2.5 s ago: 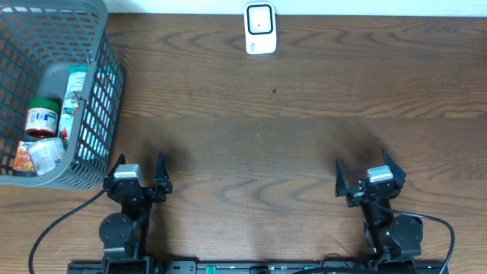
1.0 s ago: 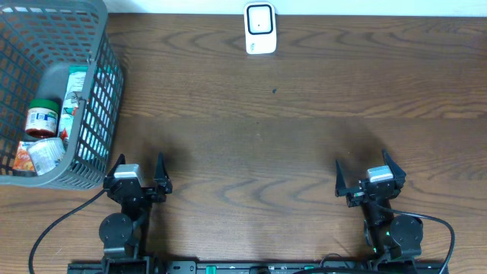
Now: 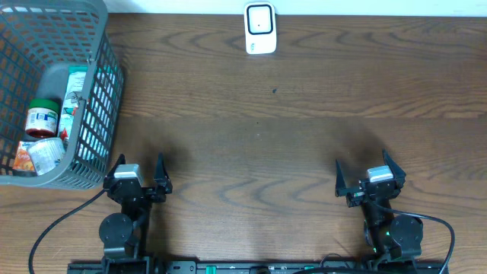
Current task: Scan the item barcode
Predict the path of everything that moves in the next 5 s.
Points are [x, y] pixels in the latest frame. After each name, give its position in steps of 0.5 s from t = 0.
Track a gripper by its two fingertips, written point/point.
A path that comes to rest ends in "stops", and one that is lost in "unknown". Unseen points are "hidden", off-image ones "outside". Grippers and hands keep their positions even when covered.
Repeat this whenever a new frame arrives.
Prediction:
robot's left gripper: [128, 156]/[161, 154] [128, 156]/[161, 154] [128, 156]/[161, 154] [128, 156]/[161, 154] [128, 156]/[161, 154] [129, 158]/[162, 157] [106, 152]/[146, 150] [70, 114]/[119, 110] [99, 106]/[139, 99] [115, 91]/[117, 91] [87, 82]/[102, 77]

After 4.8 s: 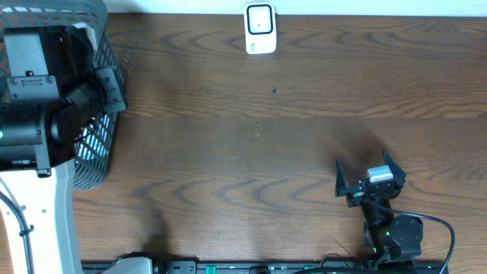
robot's left gripper: [104, 84]/[110, 82] [68, 78]/[94, 67] [47, 83]/[84, 65] [25, 92]/[61, 70] [22, 85]/[58, 63] [12, 75]/[48, 52] [21, 80]/[56, 58] [22, 82]/[60, 60] [26, 82]/[64, 60] [21, 74]/[59, 51] [2, 91]/[38, 65]

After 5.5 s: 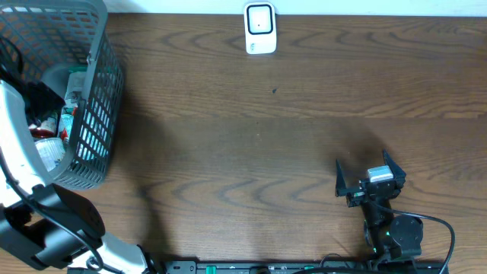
light teal wipes packet: [72, 125] [72, 125] [72, 125] hidden hidden [58, 99] [52, 72] [176, 86] [280, 128] [315, 147] [329, 150]
robot's left gripper: [17, 138]/[51, 112] [32, 142]/[66, 118] [52, 121]/[84, 103] [64, 136]/[93, 117] [83, 135]/[94, 129] [52, 101]/[61, 96] [19, 71]/[31, 62] [175, 77]/[187, 74] [276, 122]/[286, 121] [312, 143]/[322, 141] [327, 145]/[336, 144]

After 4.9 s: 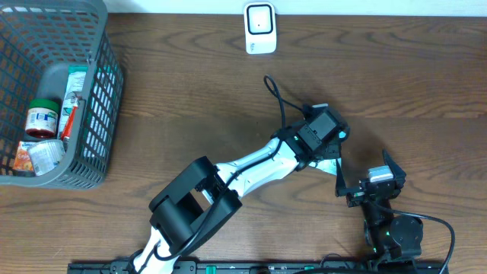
robot's left gripper: [326, 145]/[335, 144] [319, 145]/[348, 143] [322, 139]/[331, 140] [325, 146]/[327, 147] [327, 151]/[328, 151] [331, 158]/[332, 158] [334, 154]/[335, 154] [263, 102]/[265, 103] [35, 102]/[65, 76] [20, 138]/[51, 111] [28, 152]/[64, 133]

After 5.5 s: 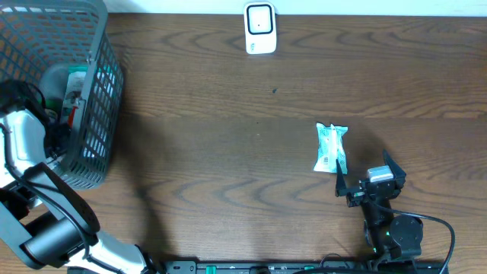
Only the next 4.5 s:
white plastic tub: [47, 155] hidden hidden hidden hidden [268, 142] [275, 143] [279, 142] [299, 151] [313, 155]
robot's left gripper: [35, 167]/[70, 149] [41, 163]/[64, 150] outside [113, 83]/[144, 74] [232, 126]/[255, 128] [272, 134]/[291, 138] [267, 133]/[289, 138] [267, 135]/[289, 140] [286, 147]/[308, 151] [296, 150]/[322, 156]

